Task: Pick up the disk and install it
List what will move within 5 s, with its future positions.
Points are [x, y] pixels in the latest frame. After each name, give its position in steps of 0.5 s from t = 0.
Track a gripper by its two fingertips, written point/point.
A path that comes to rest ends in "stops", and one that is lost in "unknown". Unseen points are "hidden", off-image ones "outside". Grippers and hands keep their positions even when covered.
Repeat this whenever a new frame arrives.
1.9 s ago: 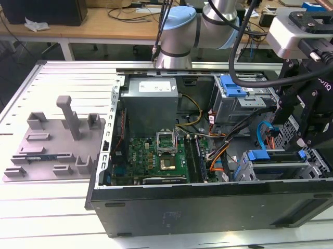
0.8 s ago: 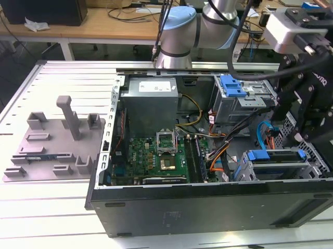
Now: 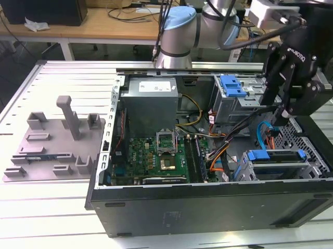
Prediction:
gripper: [266, 105]/[278, 124] [261, 103]/[274, 119] [262, 103]/[274, 119] [265, 104]/[277, 119] [267, 105]/[281, 117] [268, 106]/[281, 115] [268, 106]/[280, 114] [270, 106]/[278, 112] [270, 110]/[275, 114] [273, 110]/[278, 113] [279, 110]/[284, 113]

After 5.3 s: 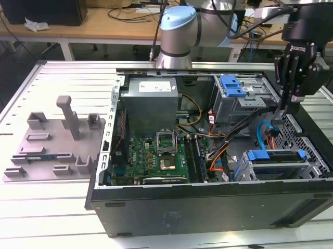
gripper: [286, 109]/[291, 113] [285, 112]/[289, 116] [281, 115]/[285, 119] [277, 118]/[281, 121] [278, 120]/[282, 124] [277, 121]/[280, 124] [277, 120]/[281, 124] [278, 121]/[281, 124] [274, 117]/[278, 119] stops

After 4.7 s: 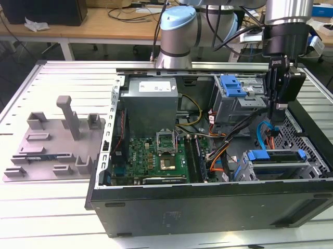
orange-wired SATA power cable: [270, 139] [270, 139] [270, 139] [269, 139] [270, 140] [271, 140] [271, 140] [272, 140] [274, 141] [275, 141] [276, 142]
gripper: [275, 118]/[279, 120] [275, 119]/[278, 122] [275, 120]/[278, 121] [276, 121]/[277, 122] [276, 122]/[278, 123] [279, 124]/[281, 125] [283, 128]/[285, 129] [284, 129]/[286, 130] [286, 132]/[288, 133] [289, 135]/[291, 137] [291, 142]/[293, 144]

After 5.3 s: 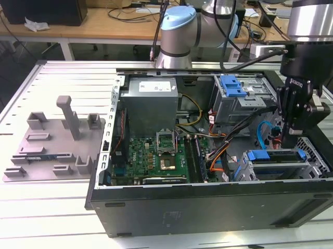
gripper: [289, 143]/[291, 144] [283, 138]/[285, 140] [282, 137]/[284, 140] [287, 136]/[288, 138] [290, 136]/[291, 138] [289, 136]/[291, 139] [290, 141]/[292, 144] [289, 140]/[290, 143] [288, 140]/[290, 143] [289, 141]/[291, 144] [291, 142]/[292, 145]

